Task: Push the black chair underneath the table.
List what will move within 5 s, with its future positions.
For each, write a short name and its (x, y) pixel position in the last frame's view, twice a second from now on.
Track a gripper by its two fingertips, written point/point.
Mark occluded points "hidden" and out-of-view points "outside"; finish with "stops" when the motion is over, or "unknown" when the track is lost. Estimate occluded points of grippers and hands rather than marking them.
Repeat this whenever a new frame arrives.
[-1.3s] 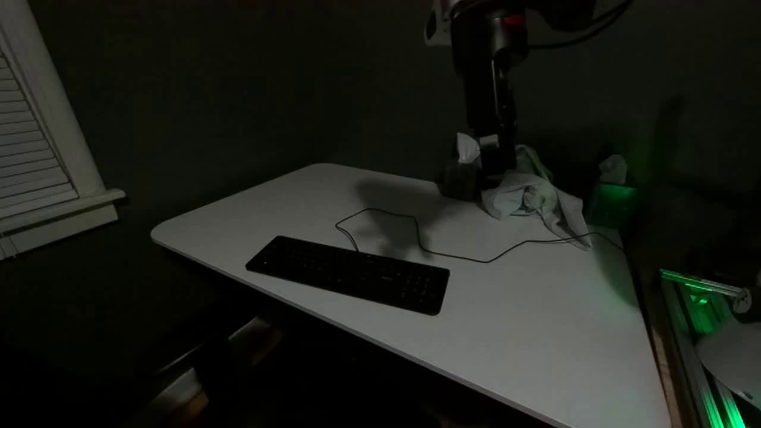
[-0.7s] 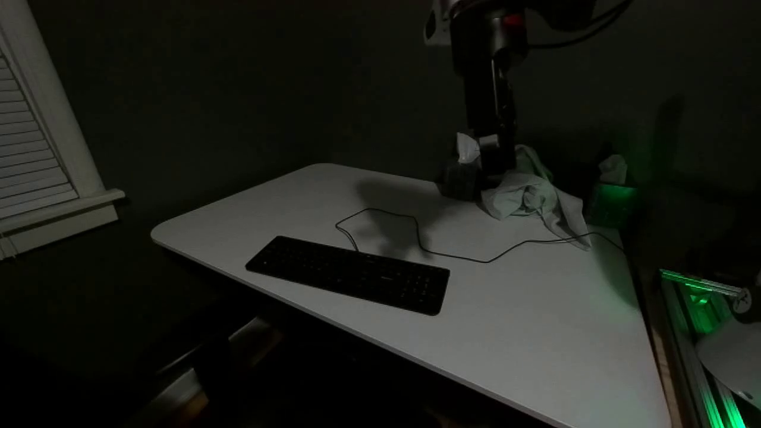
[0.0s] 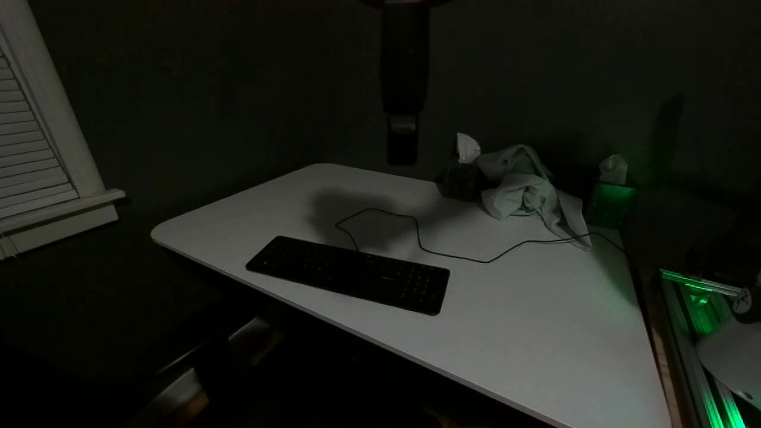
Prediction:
black office chair: (101, 392) (101, 392) (101, 392) (101, 392) (101, 392) (101, 392) (101, 392) (101, 392) (106, 391) (114, 389) (129, 380)
black robot gripper: (402, 164)/(405, 158) (271, 178)/(281, 172) (238, 191)/(247, 184) outside outside outside outside outside outside outside outside

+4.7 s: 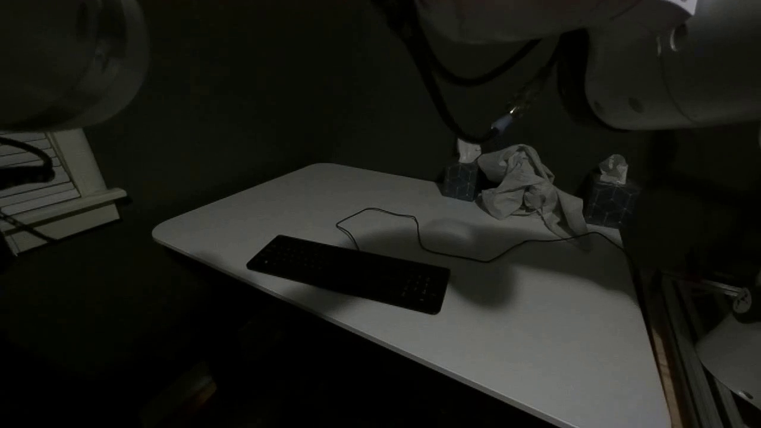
black office chair: (119, 386) (136, 377) (172, 363) (233, 356) (277, 350) (303, 343) (323, 337) (337, 333) stops
black robot gripper: outside outside (30, 316)/(77, 292) (120, 311)/(161, 284) (180, 302)/(217, 274) (211, 293)/(245, 264) (233, 287)/(266, 257) (247, 280)/(279, 250) (239, 259)/(261, 235) (241, 217)/(255, 197) (271, 158)/(292, 140)

